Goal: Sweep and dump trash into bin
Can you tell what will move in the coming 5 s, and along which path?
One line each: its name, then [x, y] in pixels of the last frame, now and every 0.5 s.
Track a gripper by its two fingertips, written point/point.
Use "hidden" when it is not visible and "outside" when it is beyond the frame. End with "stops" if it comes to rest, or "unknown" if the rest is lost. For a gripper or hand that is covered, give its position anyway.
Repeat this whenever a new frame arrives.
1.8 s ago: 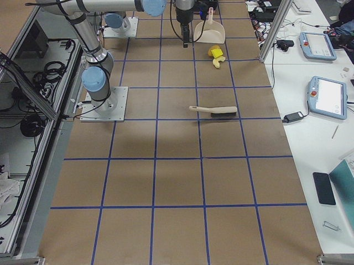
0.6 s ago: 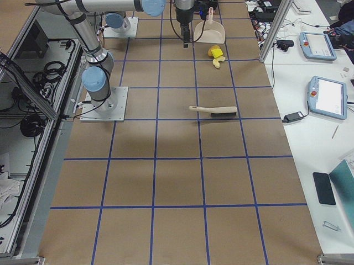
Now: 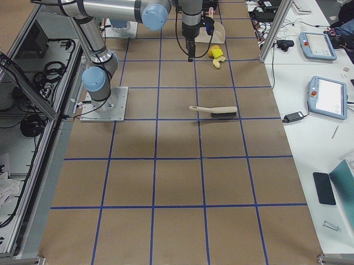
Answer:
cream hand brush: [217, 111] [217, 111] [217, 111] [217, 111] [217, 111] [217, 111] [217, 112] [217, 112] [217, 112] [218, 110] [220, 97]
robot's left gripper: outside outside [213, 3]/[202, 4] [216, 8]/[205, 9] [217, 12]/[206, 12] [218, 13]/[206, 13] [216, 14]/[205, 14] stops
robot's right gripper: [188, 50]/[190, 62] [196, 73]/[198, 86] [201, 87]/[202, 101] [201, 95]/[203, 108] [201, 98]/[202, 111] [199, 101]/[200, 114] [196, 103]/[197, 116] [196, 106]/[196, 115] [196, 108]/[197, 113] [197, 108]/[197, 112] [201, 97]/[201, 100]

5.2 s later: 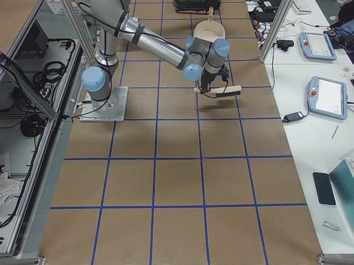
cream hand brush: [221, 91] [218, 80] [215, 72] [213, 69] [212, 65] [210, 61] [208, 55] [206, 49] [206, 43] [206, 38] [206, 32]
yellow and green sponge: hidden hidden [217, 53] [217, 53] [219, 52] [220, 51] [221, 49] [222, 45] [222, 44] stops
orange-yellow toy potato: hidden hidden hidden [213, 51] [213, 51] [213, 50] [209, 47] [203, 42] [200, 40] [199, 39] [198, 37]
pale curved bread piece: hidden hidden [218, 61] [218, 61] [218, 59] [219, 57] [220, 55] [222, 53] [222, 52] [220, 50] [219, 49]
robot's right gripper: [201, 90]/[202, 94] [200, 77]/[200, 80] [196, 69]/[196, 72] [195, 66]/[195, 69] [195, 61]/[195, 63] [193, 57]/[192, 60] [191, 51]/[191, 54] [189, 46]/[188, 48] [187, 40]/[186, 43] [187, 35]/[187, 38] [187, 28]/[186, 31]

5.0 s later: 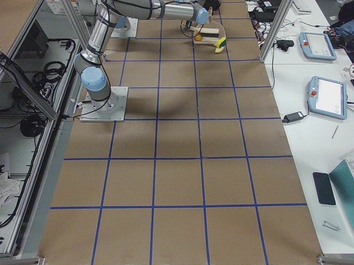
cream hand brush: [206, 31] [207, 25] [210, 29] [213, 35] [214, 42] [215, 49] [215, 52] [213, 50] [210, 46] [206, 42] [205, 37]
yellow and green sponge: [221, 42] [221, 42] [221, 43] [221, 43] [221, 43] [221, 42] [221, 42] [220, 40] [219, 37] [217, 34] [216, 31]
pale curved bread piece: [219, 49] [219, 49] [219, 49] [219, 49] [219, 49] [219, 49] [219, 48] [218, 46] [216, 43] [215, 39] [213, 35]
robot's right gripper: [187, 27]/[186, 30] [188, 19]/[187, 22] [192, 23]/[191, 25] [194, 33]/[193, 35] [196, 45]/[196, 48] [198, 50]/[198, 53] [197, 51]/[197, 54] [196, 51]/[196, 54] [192, 47]/[192, 50] [189, 42]/[189, 44] [185, 35]/[186, 38]

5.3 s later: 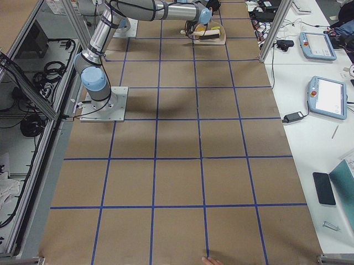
cream hand brush: [204, 34] [207, 37] [212, 48] [216, 64] [220, 80] [221, 92] [220, 102] [219, 106] [218, 110] stops
beige dustpan: [210, 31] [210, 31] [210, 29] [210, 25] [211, 20] [211, 12] [212, 2] hidden hidden hidden hidden
yellow and green sponge: [215, 29] [215, 30] [215, 28] [216, 24] [216, 19] [216, 11] [215, 1] hidden hidden hidden hidden
orange-yellow toy potato: [201, 29] [202, 31] [202, 29] [202, 25] [202, 22] [202, 14] [201, 3] hidden hidden hidden hidden
pale curved bread piece: [212, 33] [213, 34] [214, 32] [214, 28] [214, 24] [214, 16] [213, 3] hidden hidden hidden hidden
robot's left gripper: [212, 16]/[208, 16] [212, 16]/[208, 16] [212, 16]/[208, 16] [213, 16]/[209, 16] [212, 11]/[208, 11] outside/[206, 0] outside outside outside outside outside
robot's right gripper: [187, 33]/[187, 36] [191, 36]/[191, 39] [197, 40]/[196, 43] [202, 55]/[202, 58] [202, 74]/[202, 77] [200, 91]/[200, 95] [199, 100]/[199, 104] [199, 104]/[199, 107] [197, 107]/[197, 111] stops

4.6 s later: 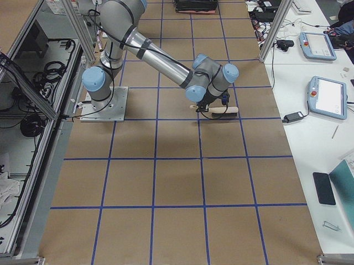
robot's right gripper: [197, 108]/[197, 112] [198, 104]/[198, 113] [202, 91]/[203, 104] [200, 61]/[202, 72] [195, 43]/[198, 53] [188, 36]/[192, 47] [187, 33]/[190, 45] stops

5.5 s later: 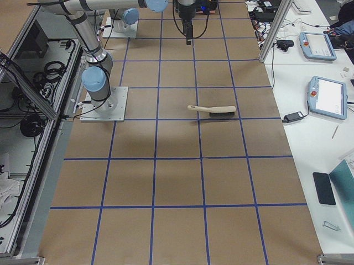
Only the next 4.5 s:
beige dustpan: hidden hidden hidden hidden hidden hidden hidden [209, 1] [210, 7] [211, 16]
robot's left gripper: outside outside outside outside outside outside outside outside outside [215, 2]/[211, 2]

